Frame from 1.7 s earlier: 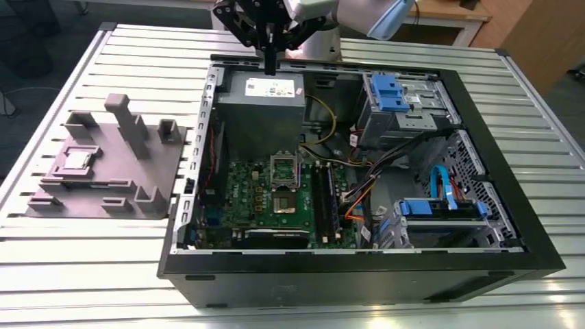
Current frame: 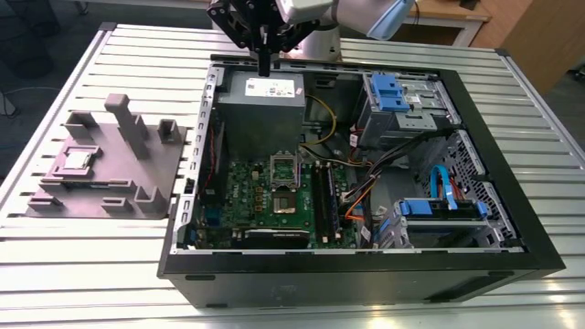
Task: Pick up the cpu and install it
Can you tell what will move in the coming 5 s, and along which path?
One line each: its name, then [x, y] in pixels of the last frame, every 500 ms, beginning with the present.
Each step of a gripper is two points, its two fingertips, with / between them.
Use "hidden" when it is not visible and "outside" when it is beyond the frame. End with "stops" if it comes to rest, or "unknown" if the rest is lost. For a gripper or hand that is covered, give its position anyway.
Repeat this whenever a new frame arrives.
gripper: [266, 75]/[266, 75] [263, 75]/[263, 75] [261, 75]/[261, 75] [260, 76]/[260, 76] [260, 76]/[259, 76] [259, 76]/[258, 76] [257, 76]/[257, 76] [256, 76]/[256, 76] [254, 76]/[254, 76] stops

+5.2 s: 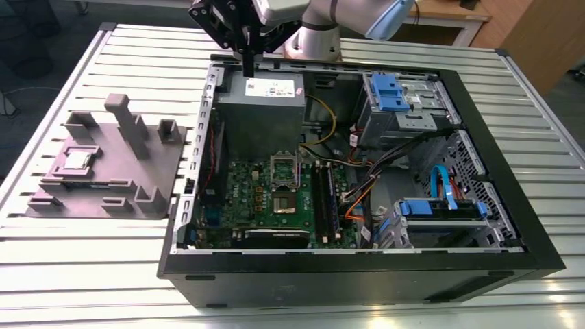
gripper: [251, 76]/[251, 76] [251, 76]/[251, 76] [249, 76]/[249, 76] [247, 76]/[247, 76] [246, 77]/[246, 77] [245, 77]/[245, 77] [243, 77]/[242, 77] stops

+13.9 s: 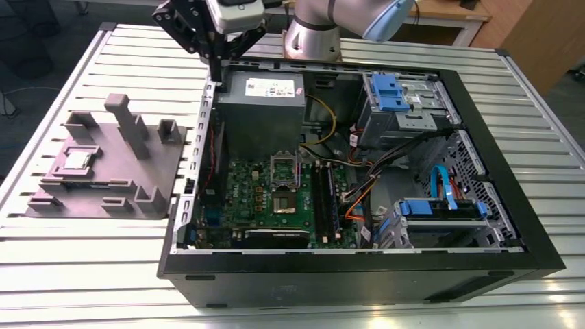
gripper: [220, 81]/[220, 81] [219, 82]/[219, 82] [217, 82]/[217, 82] [216, 82]/[216, 82] [215, 82]/[215, 82] [215, 83]/[214, 83] [214, 83]/[214, 83] [212, 83]/[212, 83] [211, 83]/[211, 83] [209, 83]/[209, 83] [204, 83]/[204, 83]

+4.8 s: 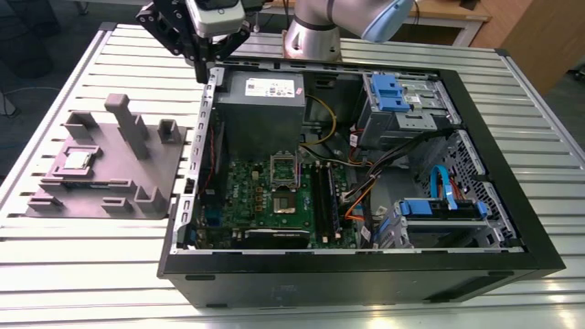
gripper: [206, 83]/[206, 83] [201, 83]/[201, 83] [199, 83]/[198, 83] [197, 83]/[197, 83] [196, 83]/[196, 83] [195, 83]/[195, 83] stops

